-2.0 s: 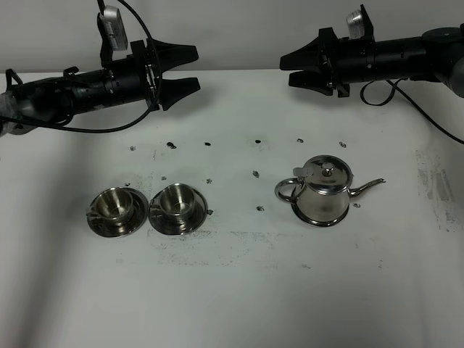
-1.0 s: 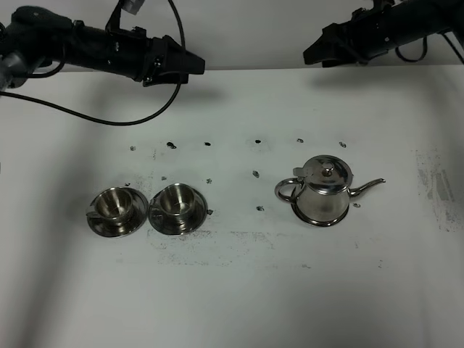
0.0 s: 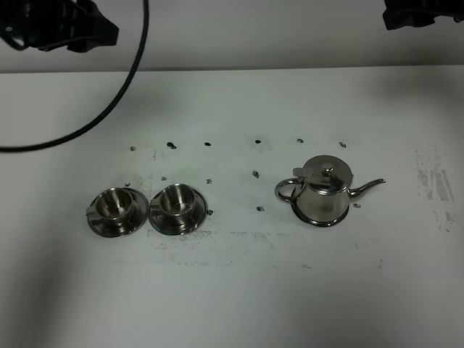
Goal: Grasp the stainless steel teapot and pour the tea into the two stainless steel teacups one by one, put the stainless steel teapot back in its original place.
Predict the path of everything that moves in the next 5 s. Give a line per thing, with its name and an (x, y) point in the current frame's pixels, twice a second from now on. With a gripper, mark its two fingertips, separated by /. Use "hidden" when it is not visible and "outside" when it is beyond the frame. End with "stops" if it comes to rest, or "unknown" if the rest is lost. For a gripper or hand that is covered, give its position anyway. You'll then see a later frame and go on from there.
right gripper: (386, 22)/(416, 24) (371, 86)/(405, 100) (318, 122)/(352, 141) (296, 128)/(331, 149) (294, 128)/(326, 150) (287, 133)/(318, 154) (260, 129)/(288, 148) (229, 132)/(253, 154) (229, 153)/(253, 176) (240, 163)/(264, 185) (244, 172)/(268, 193)

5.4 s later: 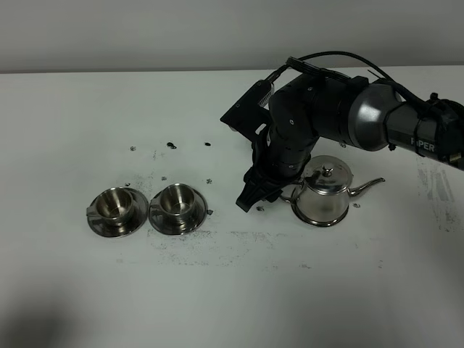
right gripper: (247, 178)/(272, 199) (251, 189)/(275, 209) (248, 186)/(273, 208) (242, 185)/(268, 210) (239, 203)/(264, 228) (239, 220)/(261, 246) (246, 219)/(265, 247) (261, 218)/(279, 247) (272, 223)/(290, 253) (284, 227)/(302, 257) (293, 224)/(311, 255)

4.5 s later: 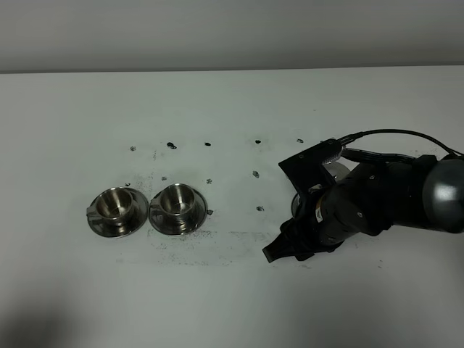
right gripper: (283, 227)/(302, 257) (293, 224)/(311, 255) (302, 221)/(320, 252) (313, 202)/(330, 237) (317, 195)/(334, 227) (322, 188)/(338, 219) (326, 187)/(342, 218) (325, 189)/(340, 220) (327, 192)/(340, 220) (330, 199)/(340, 219) (335, 207)/(340, 216)

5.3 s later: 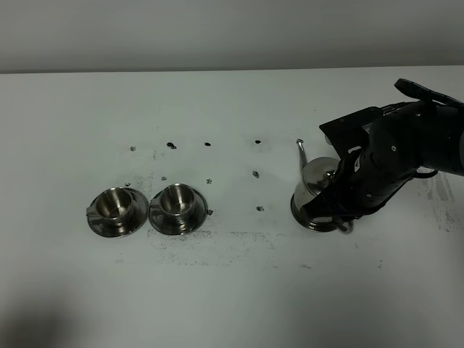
stainless steel teapot: (322, 191) (321, 184) (307, 160) (267, 144) (221, 138) (183, 136) (171, 136) (160, 136) (153, 137) stops
right gripper: (336, 207)/(340, 215) (337, 200)/(342, 207) (328, 175)/(332, 182) (294, 153)/(296, 159) (253, 139)/(254, 146) (215, 125)/(217, 132) (201, 124)/(203, 130) (187, 123)/(190, 128) (179, 121)/(182, 127) (176, 120)/(179, 126) (173, 119)/(177, 125)

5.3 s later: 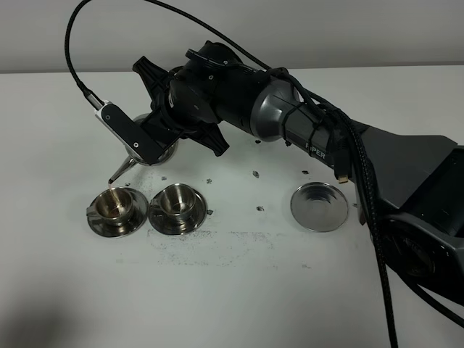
right gripper: (172, 119)/(175, 124) (170, 119)/(174, 124) (168, 119)/(173, 124) (167, 118)/(172, 123) (166, 117)/(170, 122) (164, 116)/(169, 121) (163, 115)/(168, 120) (162, 114)/(167, 118) stops

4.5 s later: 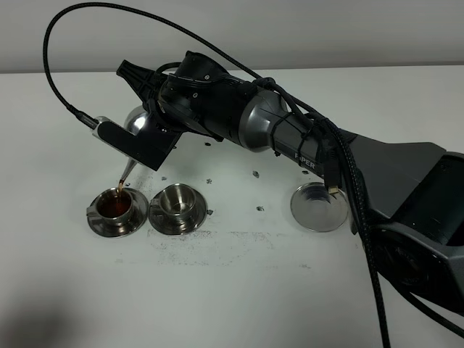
stainless steel teapot: (148, 135) (146, 136) (143, 137) (142, 139) (145, 140) (131, 137) (127, 159) (115, 210) (121, 250) (135, 247) (179, 192)
right gripper: (162, 110)/(167, 114) (160, 112)/(165, 115) (158, 113)/(163, 117) (158, 115)/(163, 120) (166, 120)/(170, 125) (160, 124)/(162, 130) (161, 153)/(162, 160) (148, 217)/(150, 224) (150, 256)/(152, 263) (163, 250)/(166, 257) (209, 190)/(210, 196)

